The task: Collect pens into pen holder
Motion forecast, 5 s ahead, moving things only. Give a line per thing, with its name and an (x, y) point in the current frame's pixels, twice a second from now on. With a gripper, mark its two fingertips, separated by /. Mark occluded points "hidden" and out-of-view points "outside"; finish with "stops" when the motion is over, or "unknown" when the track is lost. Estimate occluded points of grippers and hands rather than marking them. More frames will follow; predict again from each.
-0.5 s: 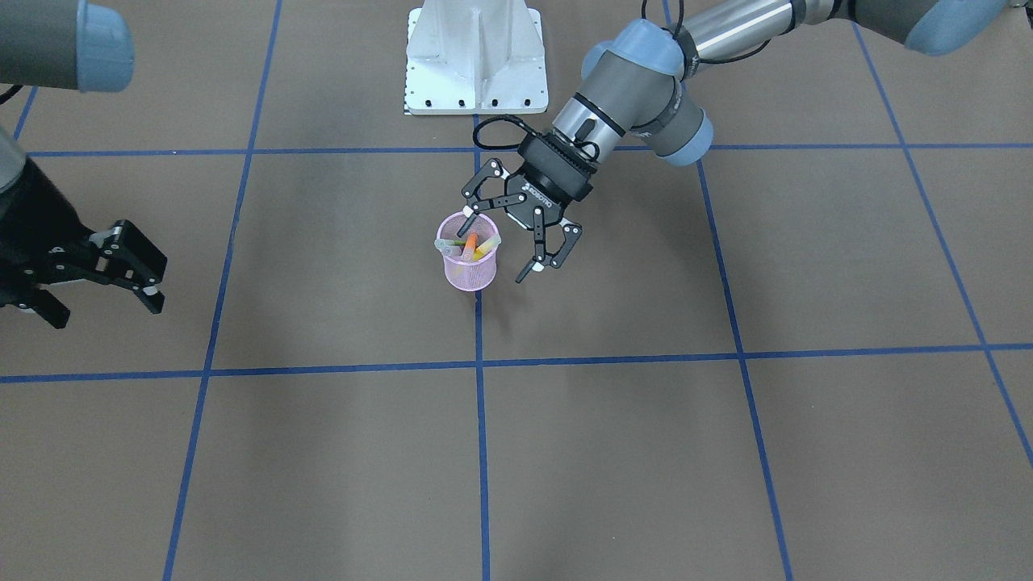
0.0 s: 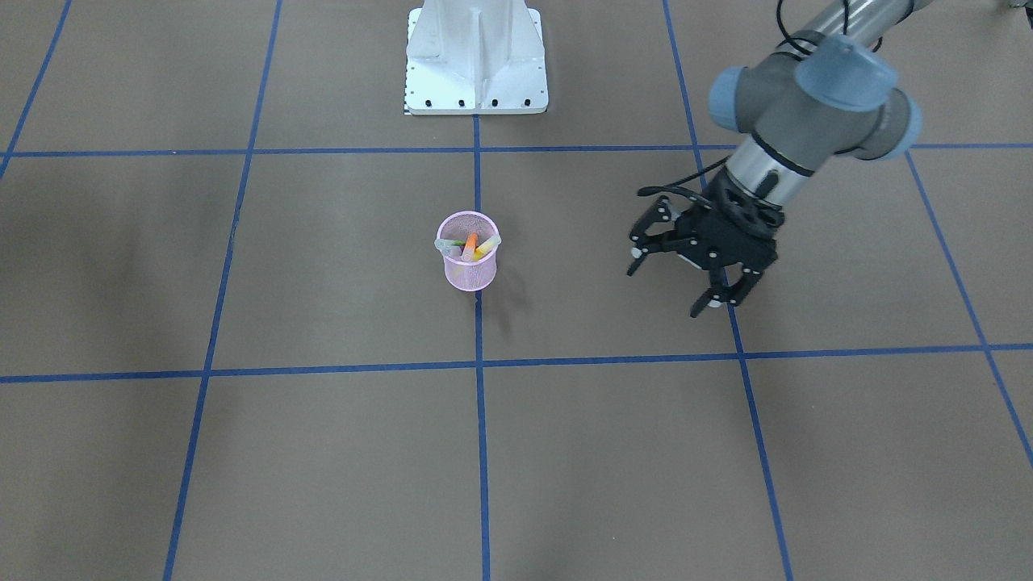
robot's left gripper: (686, 312)/(630, 275) (901, 320)/(836, 282) outside/(1016, 255) outside outside outside stops

